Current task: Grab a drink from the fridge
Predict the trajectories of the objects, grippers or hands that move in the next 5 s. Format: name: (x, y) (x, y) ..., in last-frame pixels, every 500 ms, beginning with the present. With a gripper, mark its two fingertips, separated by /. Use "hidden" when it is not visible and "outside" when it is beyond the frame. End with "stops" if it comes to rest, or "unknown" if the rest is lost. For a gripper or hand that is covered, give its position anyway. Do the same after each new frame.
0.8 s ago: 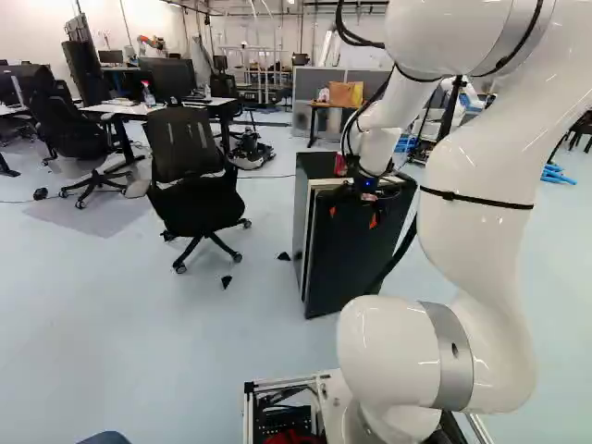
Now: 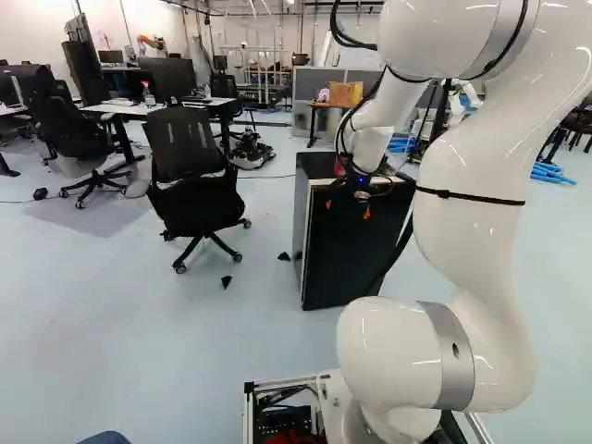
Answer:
robot's right gripper: (329, 208)/(363, 218) (330, 204)/(363, 213) (330, 201)/(364, 210) (332, 206)/(367, 215) (336, 199)/(371, 209) (337, 185)/(372, 193) (340, 168)/(375, 176) (338, 159)/(373, 163) (331, 160)/(365, 161) (326, 161)/(359, 161) (326, 158)/(358, 158)

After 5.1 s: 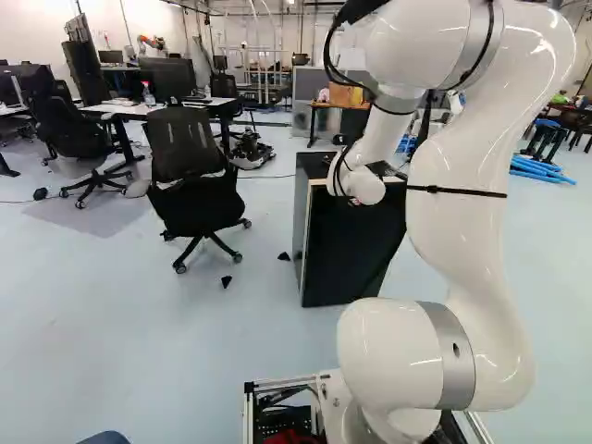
red drink can: hidden hidden hidden hidden hidden (342, 154) (341, 153) hidden hidden (328, 182) (328, 191)
robot's right gripper: (326, 159)/(357, 159) (327, 159)/(357, 160) (328, 159)/(355, 159) (335, 158)/(347, 158) (336, 152)/(348, 152) (337, 145)/(349, 145) (335, 146)/(348, 146) (332, 149)/(345, 149) (327, 155)/(340, 155) (321, 170)/(335, 170) (318, 186)/(333, 185)

